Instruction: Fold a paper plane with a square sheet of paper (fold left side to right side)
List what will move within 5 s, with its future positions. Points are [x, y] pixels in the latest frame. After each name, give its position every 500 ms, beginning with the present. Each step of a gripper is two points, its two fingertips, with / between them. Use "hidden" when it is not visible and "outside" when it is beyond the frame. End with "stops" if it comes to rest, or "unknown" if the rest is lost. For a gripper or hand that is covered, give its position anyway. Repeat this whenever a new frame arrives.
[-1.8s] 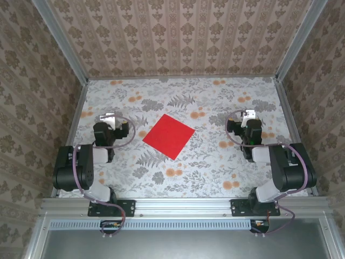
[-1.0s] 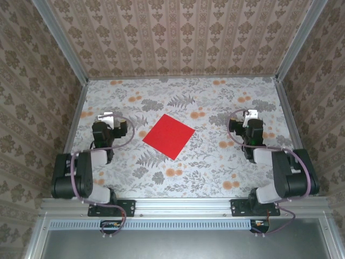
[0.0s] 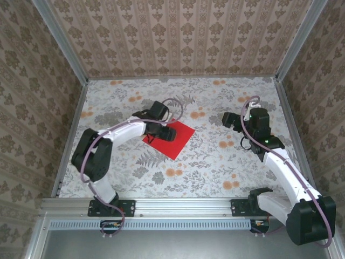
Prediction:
red square paper: [169, 137] [171, 136] [174, 134] [178, 131] [178, 131] [179, 131] [178, 129] [176, 129] [176, 121] [177, 112] [178, 121]
robot's left gripper: [160, 133]/[172, 136] [171, 138]/[177, 140] [182, 135]/[186, 136] [185, 127]/[190, 128] [159, 129]/[164, 128] [161, 135]/[166, 134] [162, 135]/[167, 134] [164, 132]/[169, 131] [149, 115]/[157, 113] [157, 99]/[162, 104] [164, 104]/[164, 104]
robot's right gripper: [226, 115]/[244, 119] [224, 116]/[243, 119] [224, 117]/[243, 120] [216, 119]/[234, 124] [192, 122]/[210, 125] [188, 124]/[205, 126] [182, 126]/[199, 127] [180, 130]/[187, 131] [182, 119]/[184, 119] [183, 112]/[184, 111] [187, 113]/[193, 111]

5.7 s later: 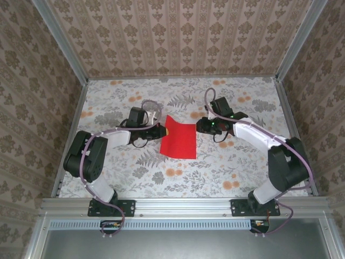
red square paper: [178, 139] [180, 140] [182, 140] [183, 140] [184, 140] stops
robot's left gripper: [168, 133]/[168, 133] [163, 137]/[163, 137] [169, 134]/[173, 132] [179, 136]/[184, 133] [182, 134]/[184, 134] [176, 136]/[181, 135] [175, 141]/[182, 139] stops
robot's right gripper: [197, 128]/[202, 129] [191, 138]/[193, 139] [191, 139]/[192, 140] [192, 135]/[197, 136] [186, 132]/[191, 134] [190, 137]/[190, 137] [192, 138]/[193, 139] [198, 131]/[206, 134] [204, 128]/[215, 133] [204, 128]/[215, 133] [203, 130]/[212, 133]

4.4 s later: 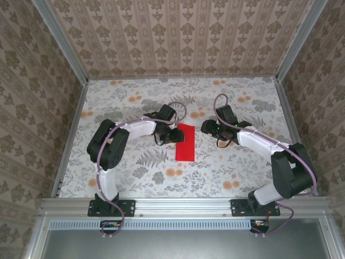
robot's left gripper: [175, 142]/[182, 142] [175, 142]/[182, 142] [175, 142]/[182, 142] [175, 142]/[182, 142] [175, 142]/[182, 142] [175, 142]/[182, 142] [175, 142]/[182, 142] [175, 142]/[182, 142] [171, 140]/[180, 139] [181, 136]/[185, 136] [180, 144]/[183, 143]
robot's right gripper: [204, 128]/[215, 133] [204, 129]/[213, 133] [196, 135]/[201, 137] [193, 135]/[197, 137] [194, 134]/[198, 136] [195, 132]/[199, 133] [191, 136]/[194, 137] [191, 140]/[194, 140] stops

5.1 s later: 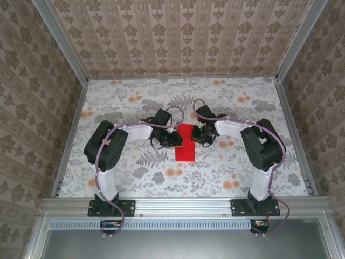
robot's left gripper: [179, 146]/[182, 145] [174, 146]/[175, 146] [182, 139]/[183, 139] [182, 145]/[184, 145] [181, 146]/[183, 146] [181, 146]/[183, 146] [180, 150]/[181, 149] [176, 162]/[177, 162] [178, 150]/[180, 150] [180, 144]/[182, 144] [181, 147]/[183, 147]
robot's right gripper: [193, 141]/[194, 141] [194, 141]/[195, 141] [194, 141]/[195, 141] [193, 141]/[194, 141] [189, 132]/[190, 133] [185, 134]/[186, 134] stops

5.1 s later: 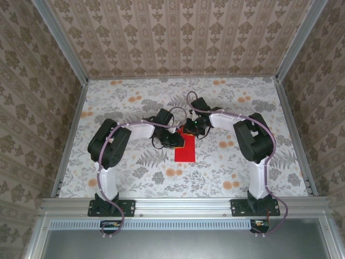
robot's left gripper: [181, 147]/[183, 147] [182, 147]/[183, 147] [182, 147]/[184, 146] [182, 141]/[184, 141] [181, 141]/[183, 140] [178, 131]/[180, 131] [177, 124]/[179, 123] [165, 116]/[168, 115] [178, 136]/[181, 135] stops
robot's right gripper: [185, 133]/[187, 133] [191, 149]/[191, 149] [190, 154]/[191, 154] [192, 154]/[192, 154] [192, 154]/[192, 154] [192, 154]/[192, 154] [192, 154]/[192, 154] [186, 142]/[193, 143] [197, 143]/[205, 147] [193, 153]/[199, 156] [189, 154]/[194, 157]

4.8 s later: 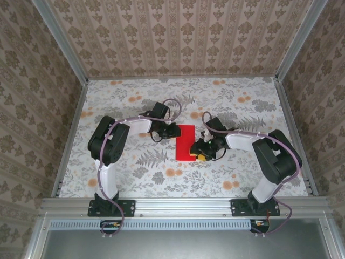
robot's left gripper: [178, 136]/[180, 136] [177, 135]/[180, 135] [176, 137]/[185, 141] [184, 150]/[195, 161] [186, 150]/[194, 160] [188, 152]/[188, 152] [184, 150]/[184, 150] [180, 146]/[180, 146] [177, 148]/[177, 148] stops
robot's right gripper: [190, 155]/[196, 158] [188, 147]/[193, 150] [186, 136]/[191, 139] [186, 134]/[190, 137] [187, 136]/[190, 138] [187, 135]/[191, 138] [193, 127]/[198, 130] [191, 152]/[192, 153] [191, 156]/[191, 156] stops

